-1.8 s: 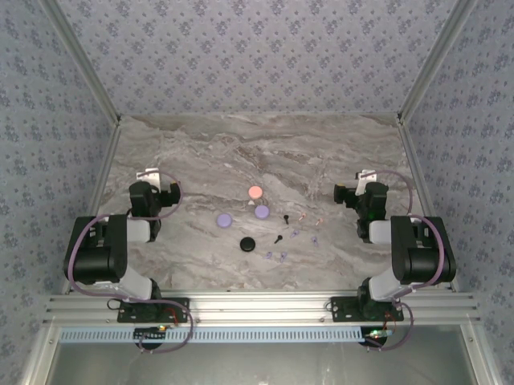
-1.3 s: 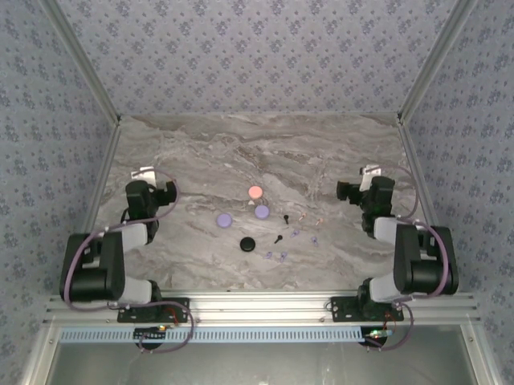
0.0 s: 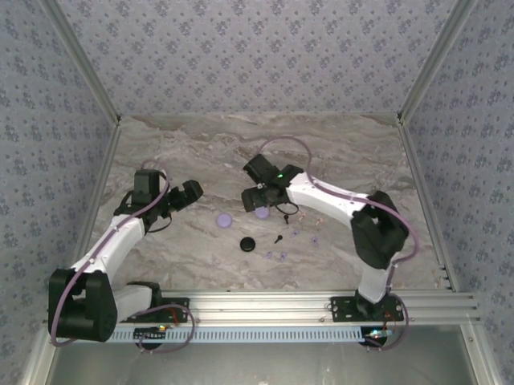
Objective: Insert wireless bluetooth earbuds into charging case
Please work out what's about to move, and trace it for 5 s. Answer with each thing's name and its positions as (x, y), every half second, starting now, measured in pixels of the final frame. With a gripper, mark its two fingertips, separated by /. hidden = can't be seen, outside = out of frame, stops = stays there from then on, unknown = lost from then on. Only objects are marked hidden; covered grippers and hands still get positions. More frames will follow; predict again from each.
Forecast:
purple charging case: (262, 212) (262, 212) (262, 212) hidden (264, 191) hidden hidden hidden hidden hidden hidden
robot's left gripper: (179, 202)/(200, 189) (180, 202)/(200, 190) (180, 200)/(200, 188) (180, 196)/(201, 184) (203, 180)/(217, 175) (237, 182)/(246, 184) (253, 184)/(261, 184) (260, 191)/(266, 191) stops
robot's right gripper: (251, 203)/(276, 197) (252, 212)/(272, 210) (255, 214)/(270, 213) (254, 212)/(267, 210) (262, 198)/(272, 189) (265, 197)/(272, 183) (263, 200)/(269, 185) (262, 201)/(268, 186) (263, 201)/(269, 185) stops

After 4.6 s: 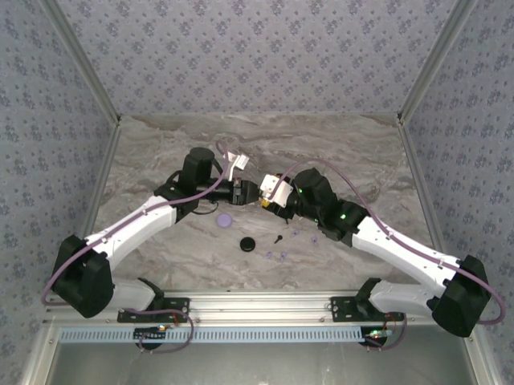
purple charging case: hidden hidden hidden (264, 188) (255, 183) stops
robot's left gripper: (263, 193)/(267, 193) (263, 193)/(267, 194) (263, 194)/(266, 195) (263, 194)/(265, 194) (252, 186)/(254, 188) (253, 184)/(255, 187) (253, 185)/(254, 187) (253, 187)/(254, 189) stops
robot's right gripper: (264, 198)/(271, 183) (264, 198)/(271, 183) (263, 199)/(270, 184) (259, 208)/(272, 180) (280, 196)/(302, 173) (264, 186)/(282, 163) (261, 182)/(276, 159) (263, 171)/(280, 149) (270, 175)/(288, 153) (262, 178)/(278, 157) (273, 176)/(293, 155)

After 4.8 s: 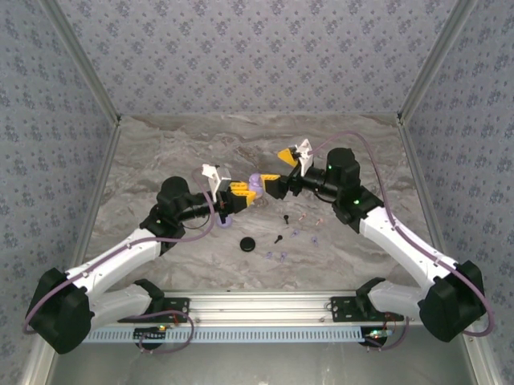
purple charging case: (256, 184) (253, 183) (250, 184) (249, 186) stops
robot's left gripper: (254, 189)/(255, 192) (249, 189)/(251, 191) (246, 190)/(247, 193) (244, 192)/(245, 195) stops
robot's right gripper: (262, 177)/(279, 156) (301, 177)/(325, 173) (300, 223)/(318, 227) (293, 231)/(306, 235) (291, 230)/(301, 233) stops

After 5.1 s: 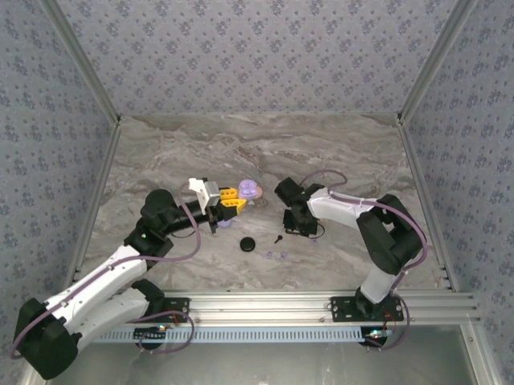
purple charging case: (247, 189) (250, 189) (264, 191) (266, 191) (267, 191) (269, 192) (269, 192) (269, 191) (269, 190) (269, 187) (270, 184)
robot's left gripper: (243, 195)/(244, 198) (246, 195)/(247, 198) (261, 196)/(262, 198) (268, 197)/(269, 200) (269, 196)/(270, 199) (269, 196)/(270, 199) (269, 197)/(270, 200) (269, 197)/(270, 200) (269, 195)/(270, 197) (268, 192)/(269, 194) (270, 188)/(271, 190)
robot's right gripper: (293, 233)/(299, 234) (292, 219)/(297, 219) (297, 186)/(303, 185) (275, 184)/(280, 181) (269, 185)/(274, 182) (270, 186)/(275, 183) (268, 187)/(275, 183) (268, 187)/(274, 183) (267, 183)/(273, 180) (270, 179)/(275, 177) (274, 172)/(279, 169)

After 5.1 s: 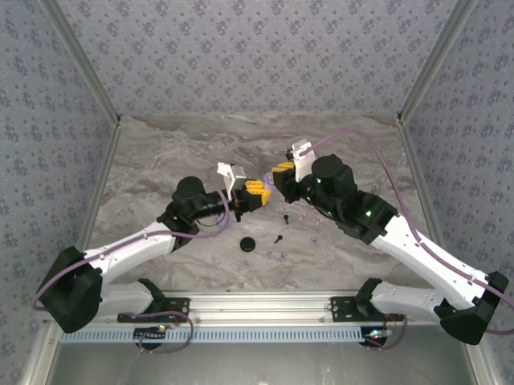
robot's right gripper: (274, 171)/(279, 168) (269, 171)/(274, 169) (270, 173)/(274, 170) (270, 173)/(275, 171) (267, 173)/(272, 170) (269, 173)/(273, 171) (269, 174)/(274, 171) (269, 172)/(274, 169) (283, 158)/(288, 157) (290, 166)/(295, 166) (294, 177)/(298, 177)

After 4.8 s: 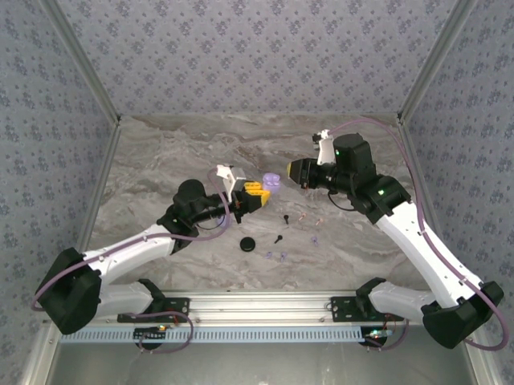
purple charging case: (271, 183) (259, 181) (255, 182) (254, 183) (254, 183) (254, 183) (254, 183) (254, 183) (258, 183) (264, 183) (265, 183)
robot's left gripper: (268, 188)/(269, 191) (255, 187)/(256, 189) (250, 189)/(252, 192) (250, 189)/(252, 192) (250, 189)/(252, 192) (250, 189)/(252, 192) (250, 189)/(252, 192) (250, 189)/(252, 192) (255, 189)/(257, 191) (262, 189)/(263, 191) (263, 188)/(264, 191)
robot's right gripper: (289, 168)/(293, 168) (294, 211)/(299, 211) (294, 233)/(299, 232) (293, 235)/(301, 234) (292, 237)/(301, 235) (288, 237)/(297, 236) (289, 238)/(296, 237) (290, 237)/(295, 236) (292, 189)/(297, 188) (276, 174)/(280, 173) (266, 176)/(271, 175)

